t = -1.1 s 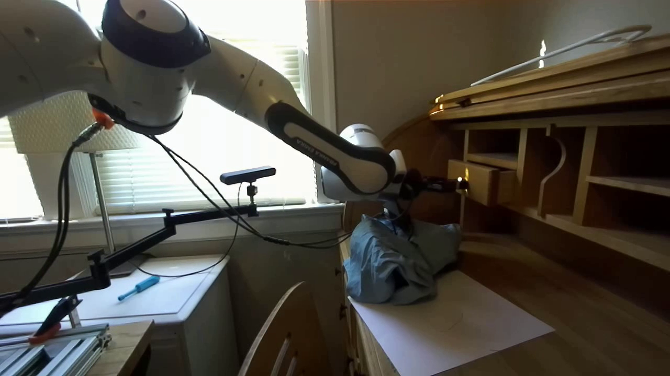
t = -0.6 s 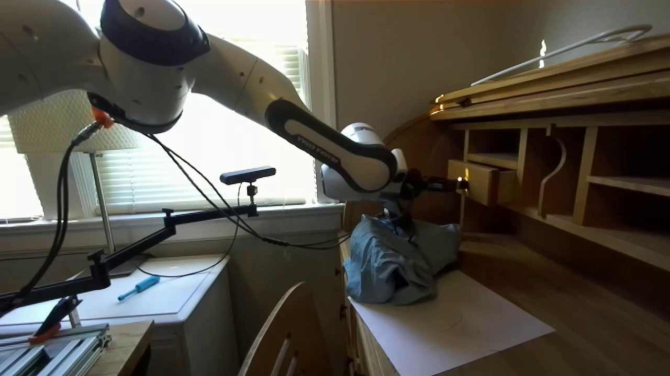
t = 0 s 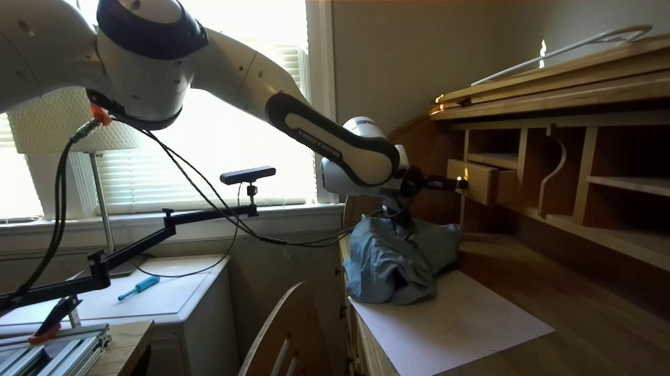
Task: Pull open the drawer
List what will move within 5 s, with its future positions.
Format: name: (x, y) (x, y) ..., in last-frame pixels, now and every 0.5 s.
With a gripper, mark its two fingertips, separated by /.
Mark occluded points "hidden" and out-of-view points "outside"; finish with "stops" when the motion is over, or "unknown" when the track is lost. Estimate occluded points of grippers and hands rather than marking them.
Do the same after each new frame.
gripper: (463, 184)/(457, 183) (462, 185)/(456, 184) (460, 185)/(455, 184) (461, 185)/(455, 184) (458, 186)/(452, 185) (457, 187)/(451, 185) (453, 187)/(447, 186) (453, 187)/(447, 186) (452, 187)/(447, 185) (447, 187)/(442, 184) (445, 189)/(440, 186)

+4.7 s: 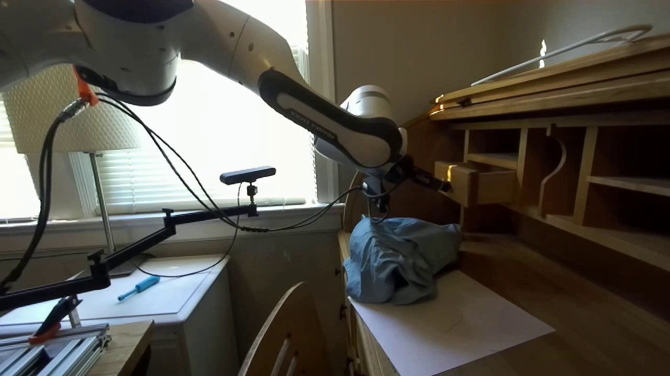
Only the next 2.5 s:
gripper: (445, 188)/(440, 186) (445, 189)/(440, 186) (446, 187)/(435, 182) (446, 166)/(426, 163) (450, 157)/(432, 155) (441, 138)/(426, 138)

